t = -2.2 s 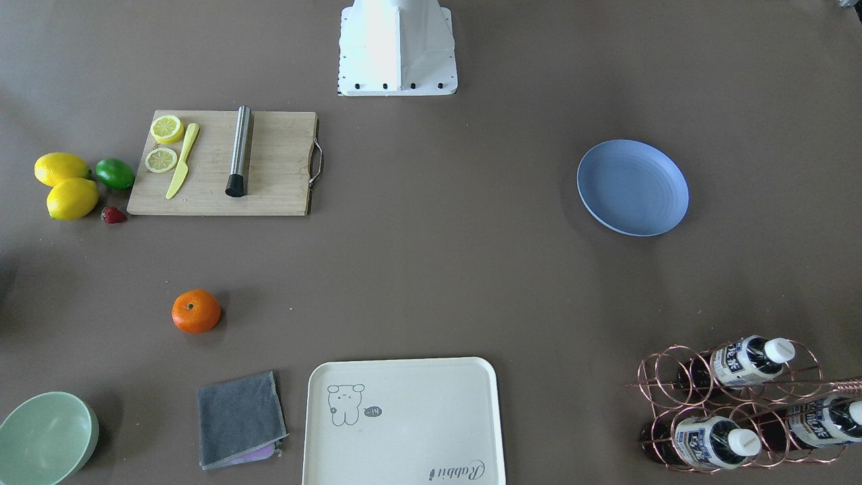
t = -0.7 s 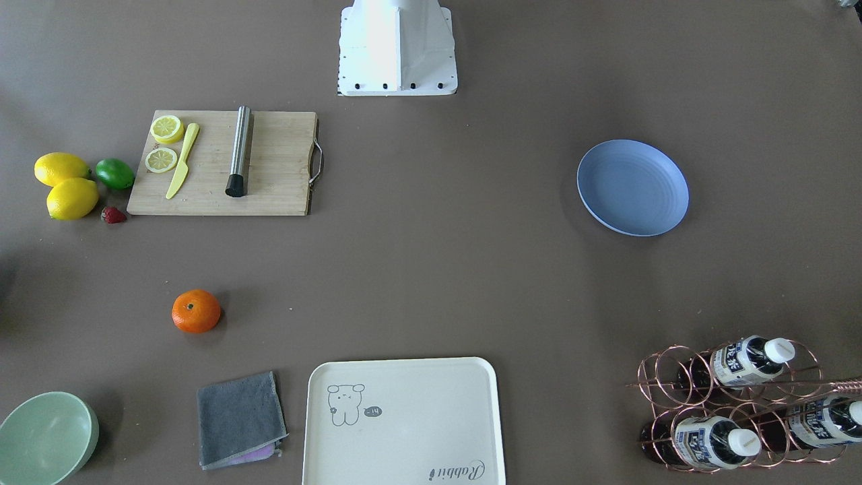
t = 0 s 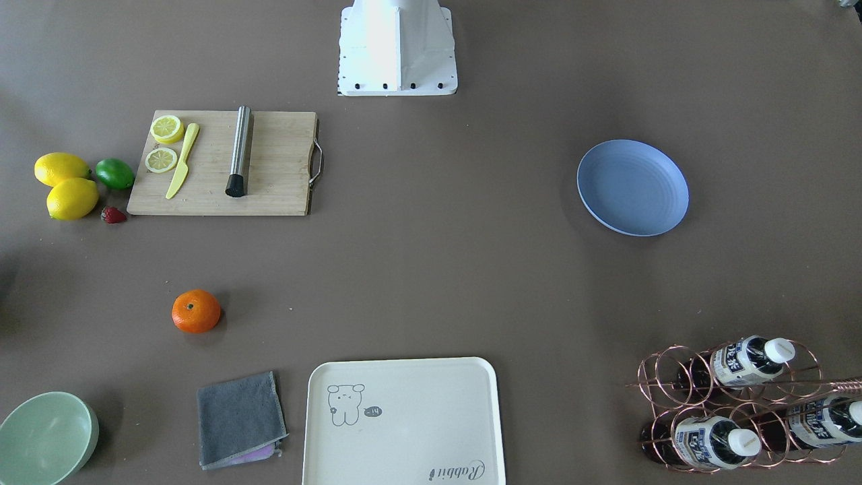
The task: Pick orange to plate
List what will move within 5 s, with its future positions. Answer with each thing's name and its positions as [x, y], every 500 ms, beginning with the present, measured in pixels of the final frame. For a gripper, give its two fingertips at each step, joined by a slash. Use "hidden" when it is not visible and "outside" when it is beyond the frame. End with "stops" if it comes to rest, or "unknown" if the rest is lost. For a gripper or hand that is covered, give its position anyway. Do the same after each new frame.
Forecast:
blue plate: [633, 187] [633, 187] [633, 187] [633, 187] [633, 187] [633, 187] [629, 182] [625, 177] [600, 187] [541, 208] [464, 229]
robot's left gripper: outside outside outside outside/[857, 153] [781, 199]/[741, 187] [715, 206]/[683, 195] [691, 206]/[671, 198] [674, 199]/[673, 198] [659, 190]/[658, 189] [590, 232]/[589, 231] [484, 239]/[482, 238]

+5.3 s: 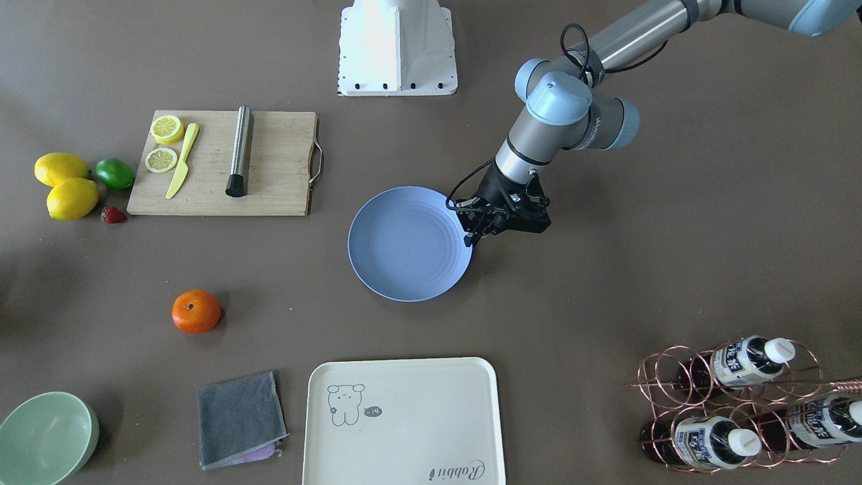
orange: [197, 311] [197, 311] [197, 311] [197, 311] [197, 311] [197, 311] [197, 311] [197, 311] [200, 310] [261, 293] [322, 275]
robot's left gripper: [467, 244]/[466, 243] [473, 250]/[464, 249] [593, 262]/[550, 253] [812, 252]/[764, 236] outside outside outside stops
robot's right gripper: outside outside [35, 233]/outside [125, 256]/[65, 259] [156, 259]/[98, 261] [190, 283]/[134, 285] [217, 307]/[164, 309] [220, 314]/[168, 317] [226, 311]/[175, 315] [232, 309]/[191, 313] [310, 294]/[269, 293]

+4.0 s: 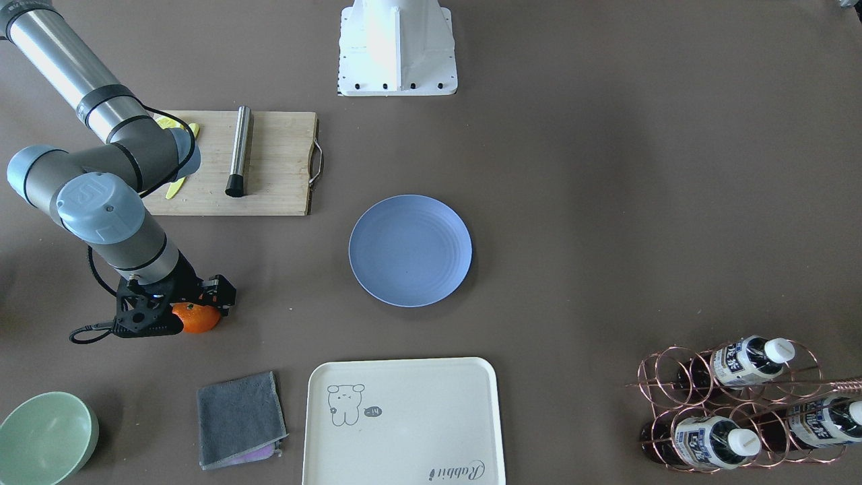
orange: [197, 311] [258, 294] [319, 276] [380, 259] [401, 242] stops
robot's right gripper: [226, 311]/[175, 315] [231, 310]/[190, 314] [303, 296]/[262, 296] [400, 264]/[361, 260] [422, 246]/[385, 242] [425, 247]/[386, 243] [427, 255]/[378, 250] [318, 301]/[260, 302] [66, 298]/outside outside outside

